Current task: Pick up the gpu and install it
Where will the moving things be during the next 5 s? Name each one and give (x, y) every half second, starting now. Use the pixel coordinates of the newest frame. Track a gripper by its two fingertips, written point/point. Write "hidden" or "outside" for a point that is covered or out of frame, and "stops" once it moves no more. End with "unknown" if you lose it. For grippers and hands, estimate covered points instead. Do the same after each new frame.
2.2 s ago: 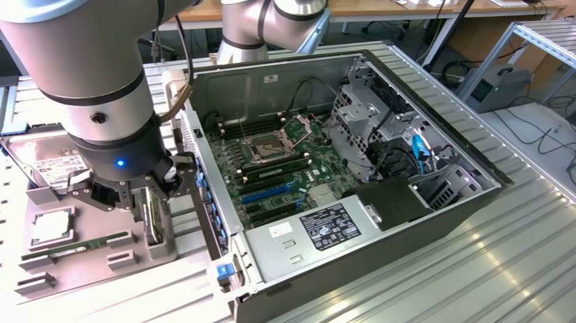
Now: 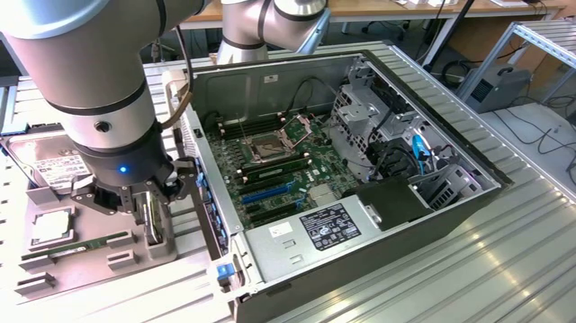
robot gripper: (140, 224)/(168, 216) (140, 224)/(168, 216) (140, 222)/(168, 214) (138, 215)/(166, 208) (137, 210)/(164, 203) (134, 207)/(161, 200) stops

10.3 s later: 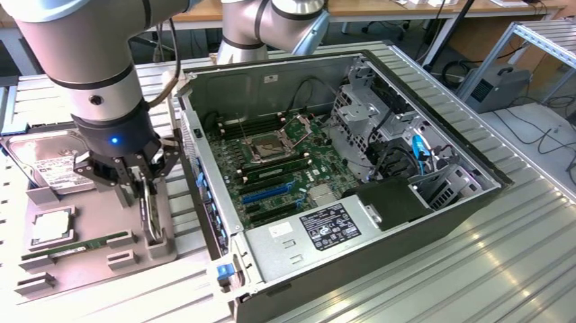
graphics card: (148, 203) (147, 202) (146, 201) (145, 199) (144, 198) (144, 197) (143, 196) (143, 195) stops
robot gripper: (140, 197)/(153, 195) (139, 196)/(152, 193) (138, 194)/(152, 192) (137, 193)/(151, 190) (136, 191)/(150, 188) (135, 190)/(150, 187) (135, 188)/(149, 186) (134, 187)/(149, 185) (134, 186)/(148, 183) stops

